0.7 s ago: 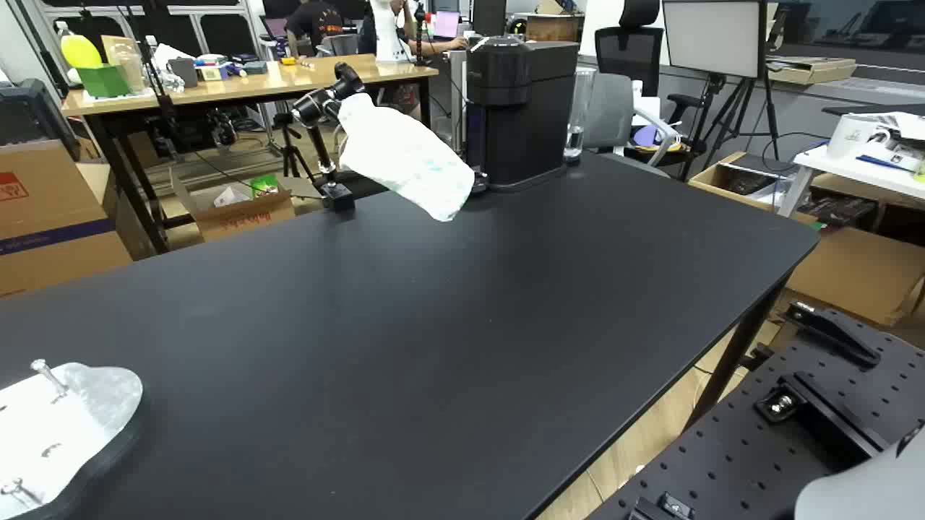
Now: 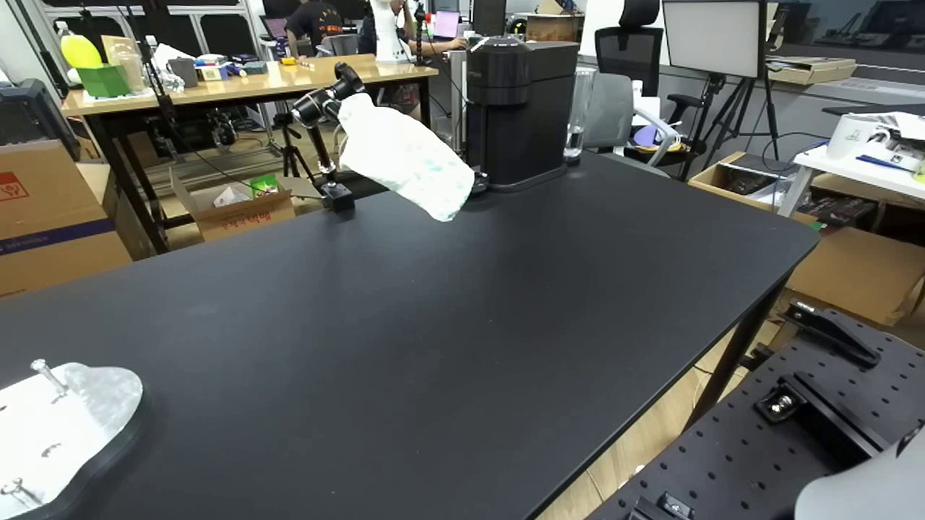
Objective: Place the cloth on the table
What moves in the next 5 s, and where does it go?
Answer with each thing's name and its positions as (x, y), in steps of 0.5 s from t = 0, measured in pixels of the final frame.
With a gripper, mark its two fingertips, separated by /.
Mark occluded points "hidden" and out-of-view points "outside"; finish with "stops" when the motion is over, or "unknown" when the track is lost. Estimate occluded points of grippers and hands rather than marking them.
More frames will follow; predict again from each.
white cloth with green pattern: (406, 156) (406, 156) (406, 156) (406, 156) (406, 156) (408, 154) (425, 152) (468, 166) (512, 182) (556, 213) (544, 239)
black robot gripper: outside outside (525, 66)/(555, 50) (444, 121)/(476, 101) (426, 151)/(448, 134) (431, 158)/(438, 151) (459, 149)/(465, 143) (518, 148)/(523, 142) (568, 149)/(573, 143) (569, 164)/(574, 158) (552, 168)/(567, 156)

